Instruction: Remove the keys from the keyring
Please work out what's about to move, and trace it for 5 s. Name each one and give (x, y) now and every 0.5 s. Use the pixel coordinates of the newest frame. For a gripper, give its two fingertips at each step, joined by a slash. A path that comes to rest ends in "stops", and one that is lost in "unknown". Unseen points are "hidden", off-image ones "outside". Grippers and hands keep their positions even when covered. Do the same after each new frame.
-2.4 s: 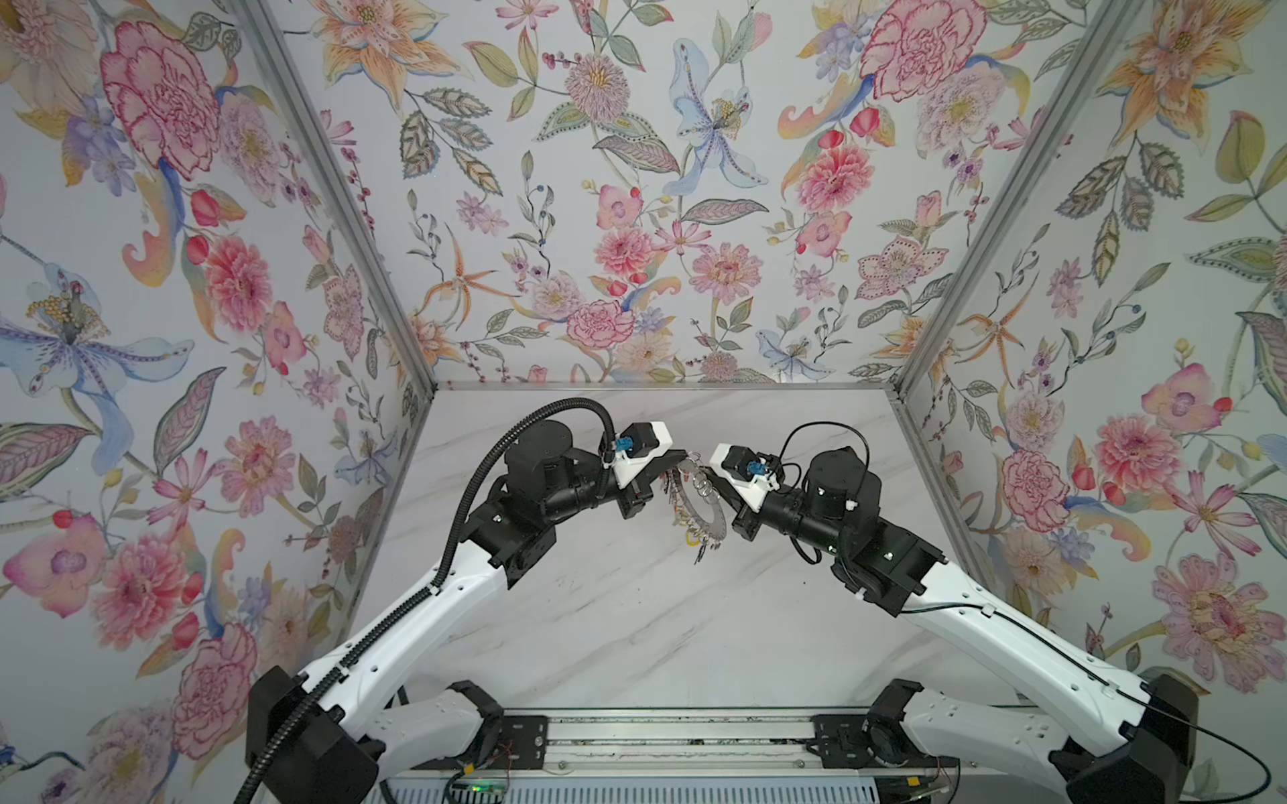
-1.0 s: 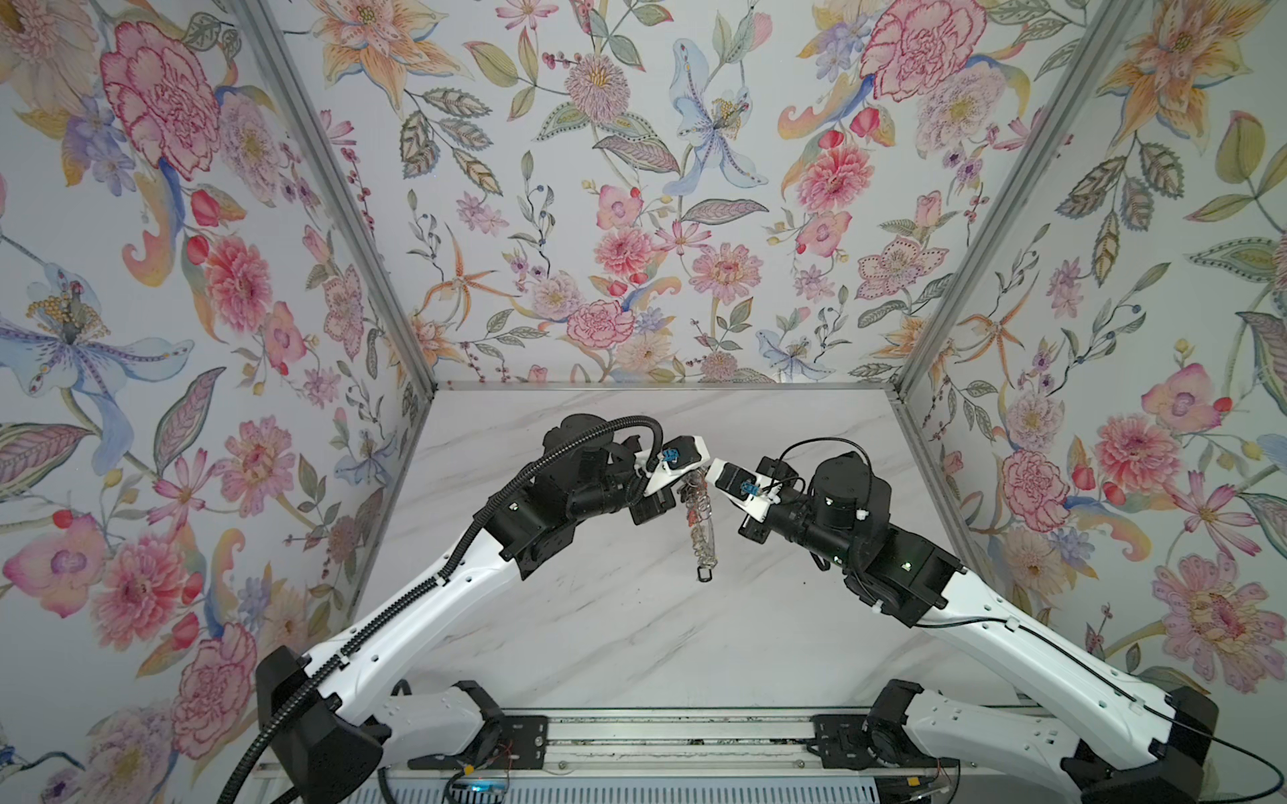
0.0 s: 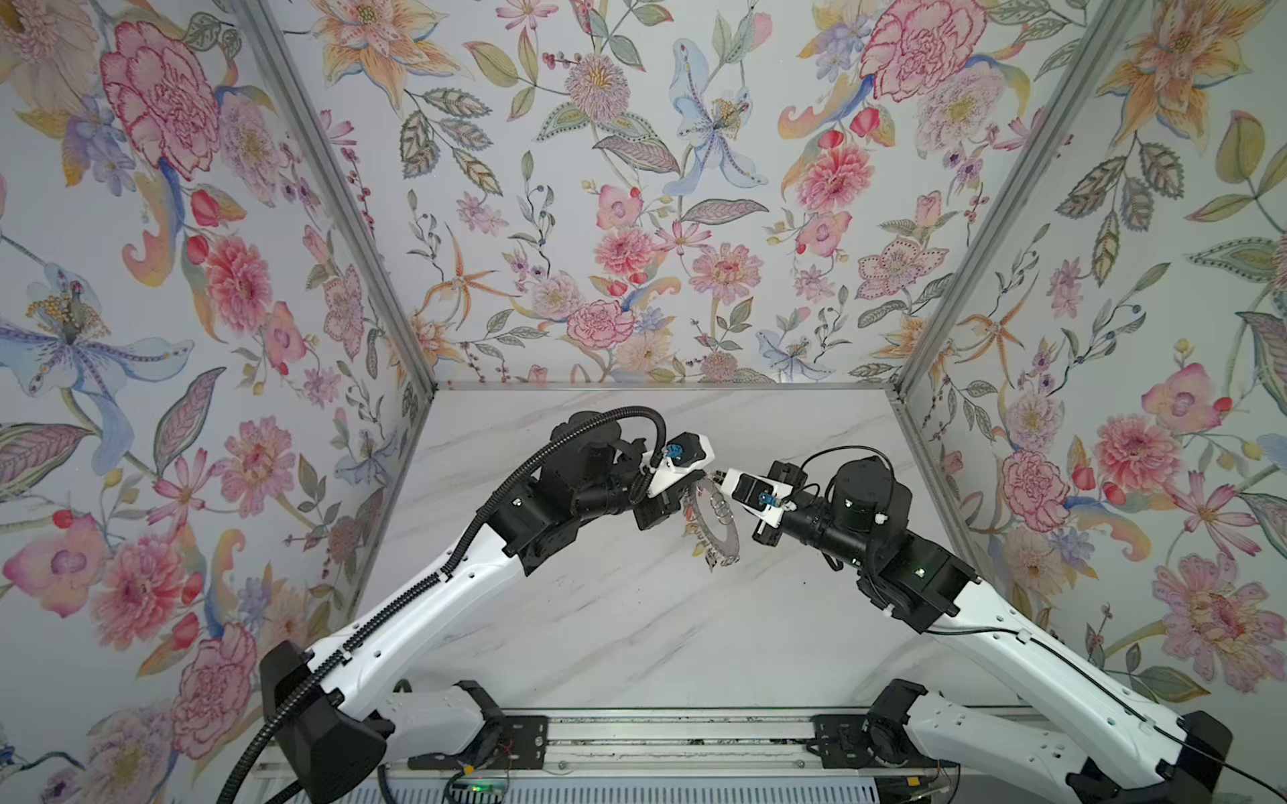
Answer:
robot's left gripper: (701, 474)/(701, 474) (702, 482)/(703, 486) (709, 485)/(712, 495) (711, 492)/(711, 493) (710, 488)/(711, 489) (711, 481)/(711, 481) (708, 484)/(708, 484) (710, 491)/(710, 491) (713, 493)/(713, 494) (710, 460)/(718, 491) (677, 471)/(696, 509)

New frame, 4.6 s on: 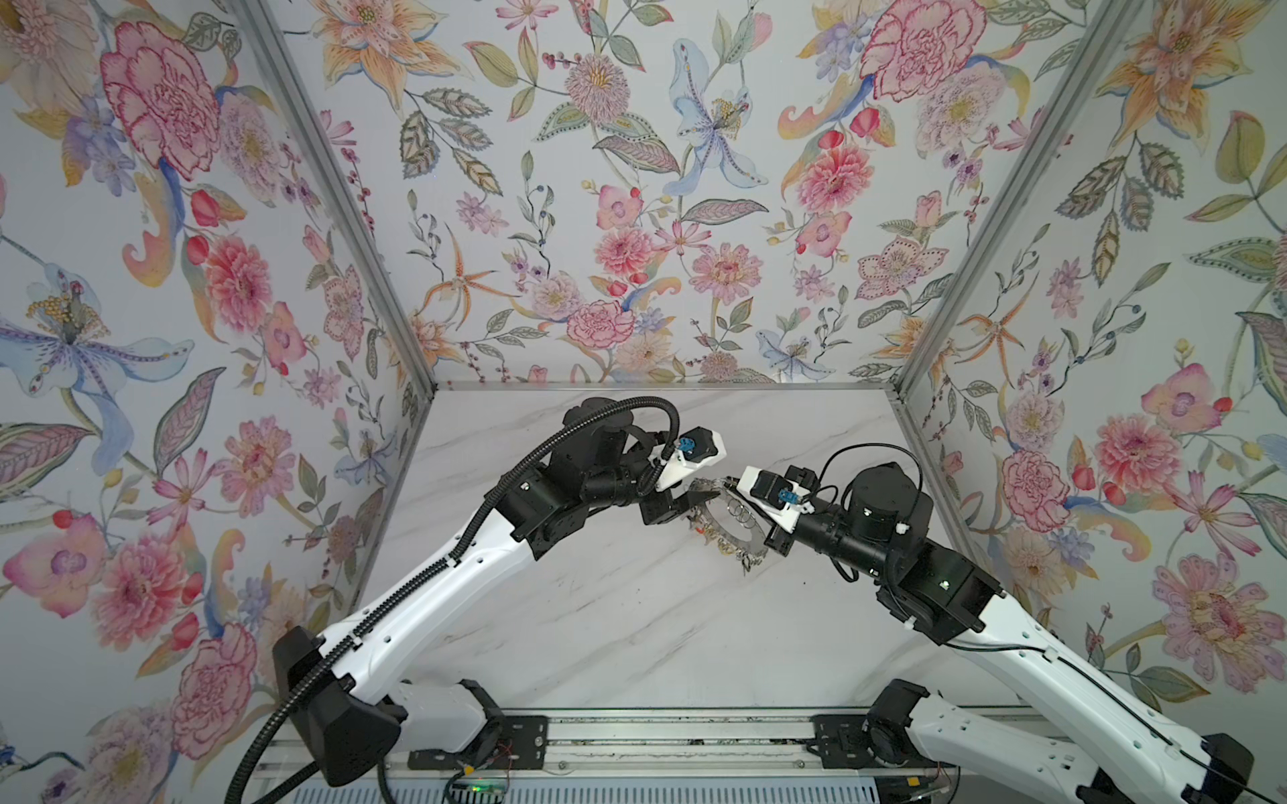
large metal keyring with tagged keys: (730, 521) (716, 517) (698, 537) (704, 529) (690, 536) (680, 521) (676, 508) (676, 507) (679, 506) (684, 513) (693, 524)
yellow-headed key: (724, 549) (700, 563) (694, 565) (704, 551) (677, 583) (666, 561) (663, 540) (669, 536) (677, 537) (686, 541) (693, 545)
robot's left gripper: (704, 455)/(716, 492) (675, 477)/(695, 514) (660, 461)/(679, 496) (662, 456)/(676, 489) (663, 456)/(677, 488) (660, 477)/(677, 510) (670, 495)/(687, 528) (669, 490)/(692, 522) (648, 471)/(670, 494) (647, 470)/(674, 497) (655, 495)/(678, 526)
robot's right gripper: (725, 485)/(725, 484) (717, 473)/(717, 473) (709, 487)/(710, 486) (708, 492)/(709, 491) (689, 485)/(690, 484) (688, 458)/(689, 458) (688, 455)/(688, 455) (691, 466)/(691, 466) (697, 476)/(697, 475) (705, 484)/(706, 484) (704, 498)/(705, 499)

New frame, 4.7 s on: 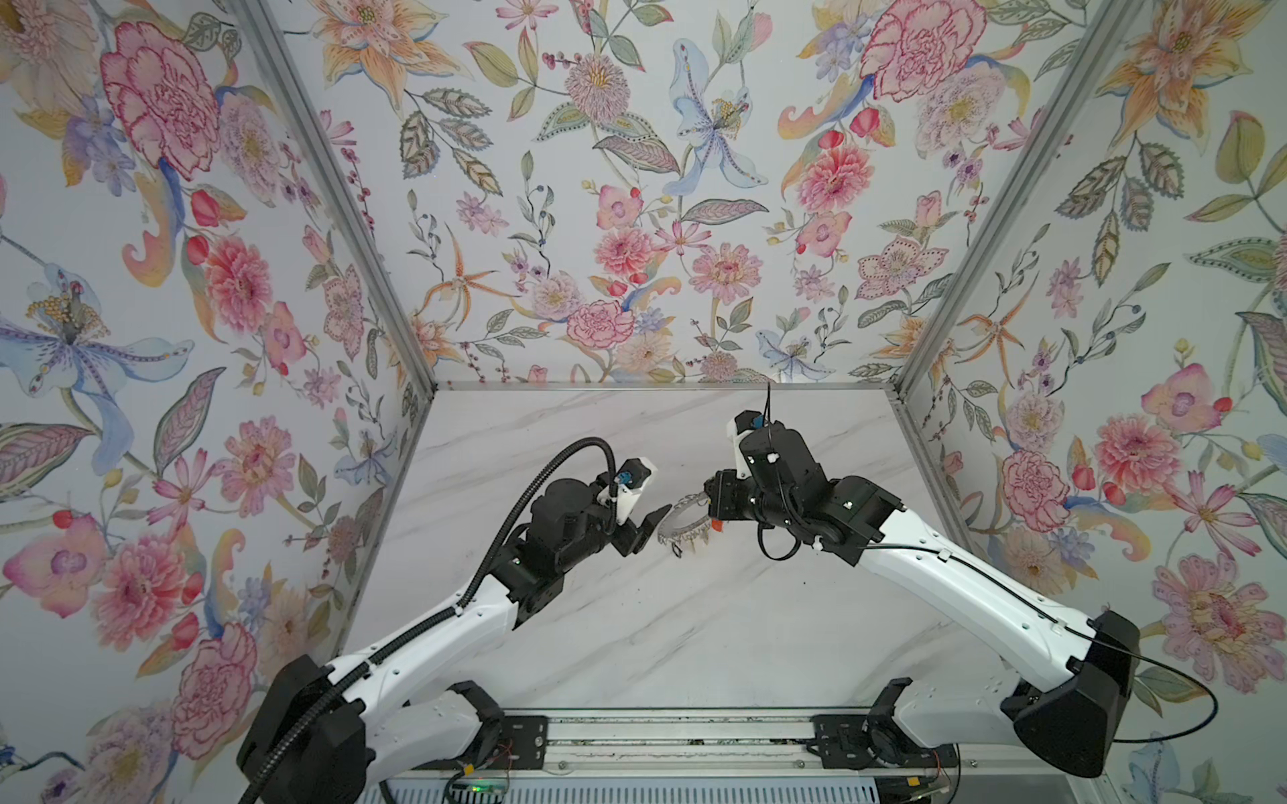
large metal keyring with tagged keys: (686, 517) (697, 529) (704, 535) (706, 525) (706, 509) (703, 498) (702, 491) (702, 486) (702, 480) (708, 486) (715, 491)
yellow-headed key: (690, 541) (695, 548) (701, 552) (705, 543) (711, 534) (718, 530) (718, 524) (714, 516) (710, 509) (710, 487) (710, 466)
robot's left gripper: (642, 478)/(669, 506) (665, 518)/(683, 547) (706, 569)/(717, 600) (722, 556)/(741, 588) (702, 503)/(726, 521) (703, 489)/(725, 504) (706, 473)/(723, 484) (707, 461)/(716, 467) stops
robot's right gripper: (704, 487)/(705, 487) (705, 497)/(706, 497) (706, 485)/(706, 485) (707, 478)/(707, 478) (708, 475)/(709, 475) (703, 465)/(704, 465) (701, 463)/(701, 463) (701, 459)/(701, 460) (699, 459)/(699, 459) (710, 455)/(710, 456) (715, 451)/(715, 452)

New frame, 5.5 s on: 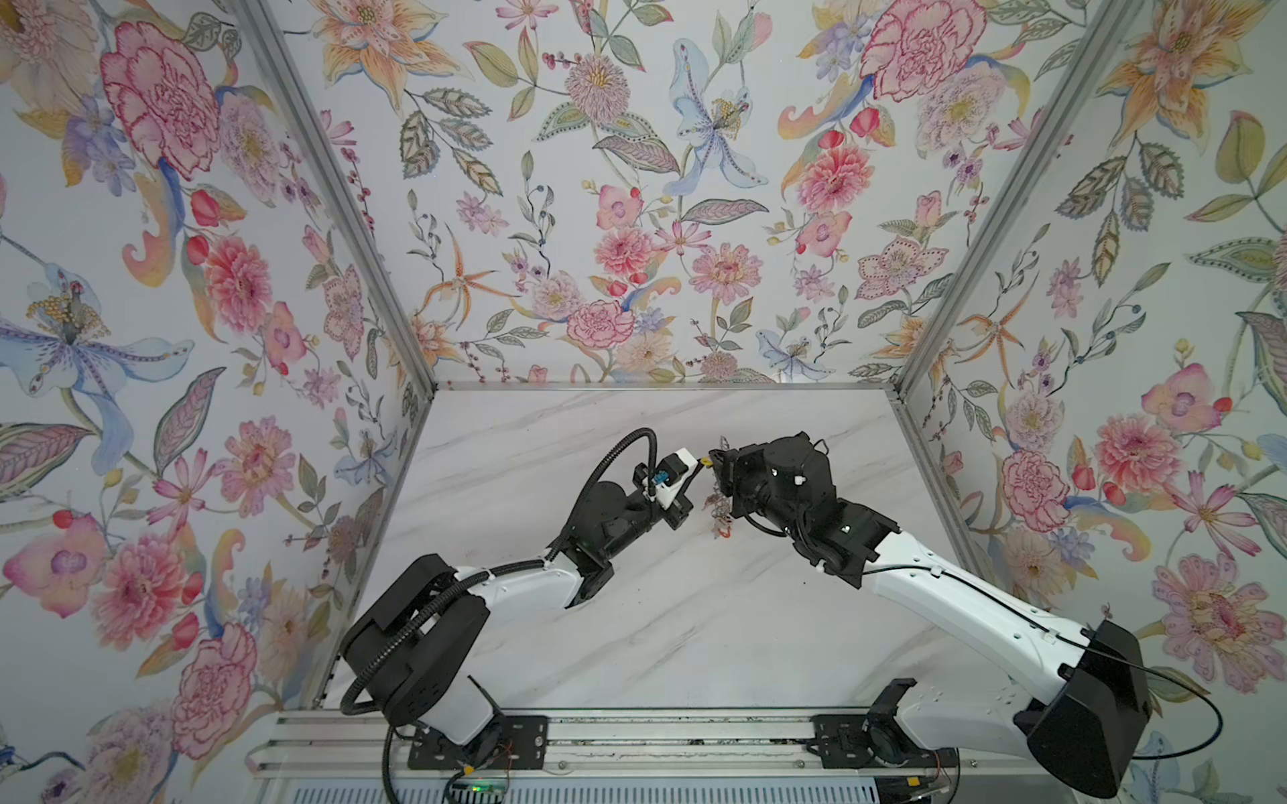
large metal keyring with tagged keys: (722, 488) (707, 492) (702, 491) (700, 488) (697, 489) (696, 491) (696, 491) (697, 486) (697, 480) (689, 480) (687, 474)
robot's left gripper: (704, 462)/(704, 462) (706, 464)/(712, 472) (697, 449)/(709, 467) (701, 447)/(711, 469) (701, 453)/(708, 471) (704, 457)/(708, 471) (703, 457)/(704, 462) (705, 458)/(705, 458) (697, 447)/(697, 447) (692, 441)/(692, 441) (693, 427)/(693, 427)

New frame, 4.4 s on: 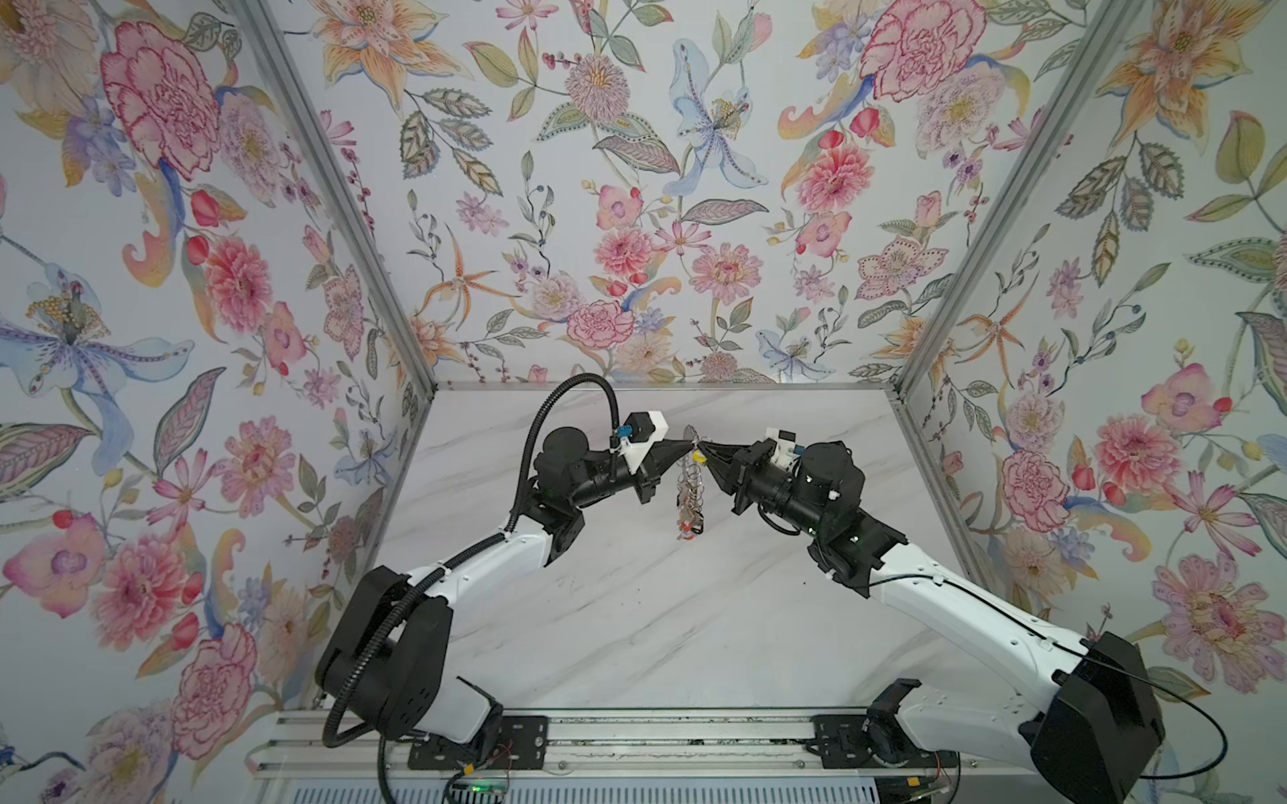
large metal keyring with tagged keys: (690, 480) (687, 475) (677, 471) (664, 473) (655, 474) (651, 473) (651, 472) (654, 462) (660, 457) stops
yellow-headed key: (698, 458) (707, 460) (726, 480) (738, 507) hidden (716, 559) (716, 559) hidden hidden (716, 559) (716, 559)
robot's left gripper: (692, 443)/(692, 443) (695, 428)/(695, 428) (676, 432)/(676, 432) (662, 449)/(662, 449) (654, 451)/(654, 451) (652, 452)/(652, 452) (651, 441)/(651, 441) (653, 426)/(653, 426) (666, 417)/(666, 417) stops
robot's right gripper: (698, 446)/(698, 446) (688, 457)/(688, 458) (740, 456)/(740, 457) (734, 510)/(735, 510) (725, 540)/(726, 540) (721, 540)/(731, 541) (696, 509)/(715, 506) (672, 514)/(690, 500) (657, 510)/(669, 496) (671, 476)/(685, 465) (671, 463)/(684, 452)

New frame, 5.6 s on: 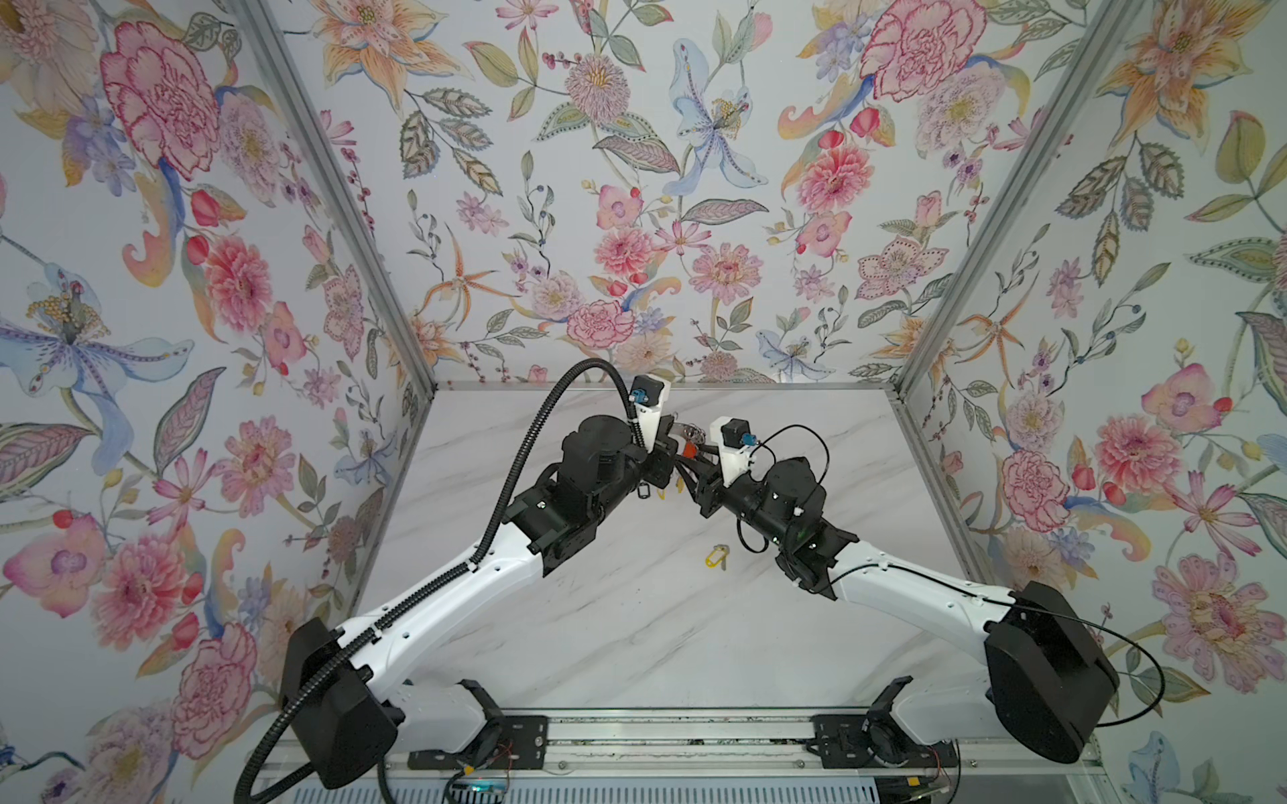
large metal keyring with tagged keys: (674, 454) (679, 457) (686, 463) (690, 473) (694, 488) (706, 499) (712, 497) (709, 500) stops
robot's left gripper: (673, 420)/(673, 420) (676, 423)/(676, 423) (672, 419)/(672, 419) (677, 442)/(677, 442) (682, 467)/(682, 467) (685, 483)/(692, 488) (678, 466)/(695, 481) (653, 459)/(671, 476) (671, 489)/(683, 509) (684, 487)/(692, 503) (690, 482)/(696, 491)
robot's right gripper: (673, 455)/(686, 445) (679, 448)/(680, 447) (690, 448)/(691, 448) (708, 454)/(708, 454) (718, 463)/(718, 463) (729, 474)/(729, 473) (727, 477)/(727, 476) (722, 480)/(722, 479) (711, 476)/(711, 476) (699, 485)/(699, 485) (698, 485)/(698, 484)

